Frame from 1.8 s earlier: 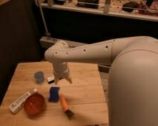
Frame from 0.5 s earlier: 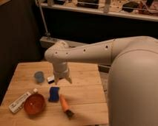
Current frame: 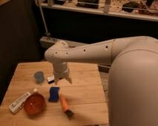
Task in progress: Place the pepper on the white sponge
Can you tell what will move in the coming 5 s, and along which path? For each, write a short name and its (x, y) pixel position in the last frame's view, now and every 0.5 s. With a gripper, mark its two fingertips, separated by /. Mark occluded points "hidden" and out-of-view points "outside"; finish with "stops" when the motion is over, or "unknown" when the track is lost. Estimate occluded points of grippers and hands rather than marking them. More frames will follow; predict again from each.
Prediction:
robot's right gripper: (56, 83)/(71, 81) (56, 83)/(71, 81) (56, 84)/(71, 82) (56, 89)/(72, 86) (57, 96)/(72, 92) (58, 100)/(73, 96) (58, 104)/(72, 99) (59, 107)/(72, 101) (63, 101)/(67, 99) (65, 100)/(66, 99) (61, 99)/(70, 96)

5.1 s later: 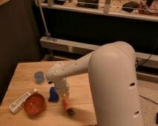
orange toy carrot: (67, 105) (67, 105) (67, 105) (68, 106) (68, 106) (65, 107) (69, 106) (72, 104) (70, 99) (64, 90) (58, 87)
robot's right gripper: (60, 99)/(70, 95) (57, 102)/(74, 95) (59, 103)/(75, 96) (63, 104)/(75, 98) (67, 101)/(69, 100) (68, 101)/(69, 100) (69, 98)/(70, 98) (70, 97)/(71, 97) (68, 92)/(69, 92) (63, 83)/(64, 83) (55, 79)/(56, 79)

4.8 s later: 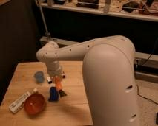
orange toy carrot: (60, 86) (57, 89) (54, 92) (53, 95) (53, 95) (53, 95) (54, 94) (55, 94) (57, 93) (55, 92) (55, 93)
robot's right gripper: (58, 80)/(59, 80) (53, 82)/(55, 82) (51, 87)/(52, 87) (50, 89)/(51, 89) (51, 91)/(52, 91) (52, 92)/(53, 91) (52, 91)/(53, 91) (54, 91)/(55, 90) (56, 90)/(57, 90) (54, 89)/(55, 89) (53, 90)/(55, 89)

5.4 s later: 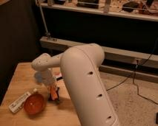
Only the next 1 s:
robot's right gripper: (49, 92)/(58, 88) (46, 93)/(62, 87) (47, 93)/(62, 87)

